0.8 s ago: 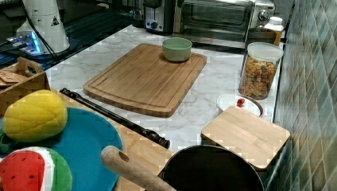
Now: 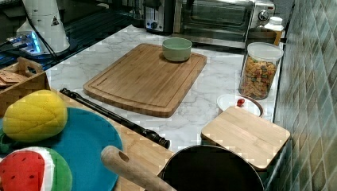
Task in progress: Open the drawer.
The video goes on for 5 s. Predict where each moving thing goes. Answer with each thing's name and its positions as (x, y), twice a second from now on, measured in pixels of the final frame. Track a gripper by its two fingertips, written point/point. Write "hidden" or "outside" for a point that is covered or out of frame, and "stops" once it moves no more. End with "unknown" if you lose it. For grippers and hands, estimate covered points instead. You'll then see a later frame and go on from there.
black robot gripper: outside outside (115, 78)/(147, 66) (111, 83)/(144, 72) (105, 92)/(138, 82) (100, 97)/(133, 89) (95, 100)/(127, 94) (91, 103)/(123, 98) (94, 109)/(130, 101) (111, 97)/(143, 90) (128, 85)/(157, 78)

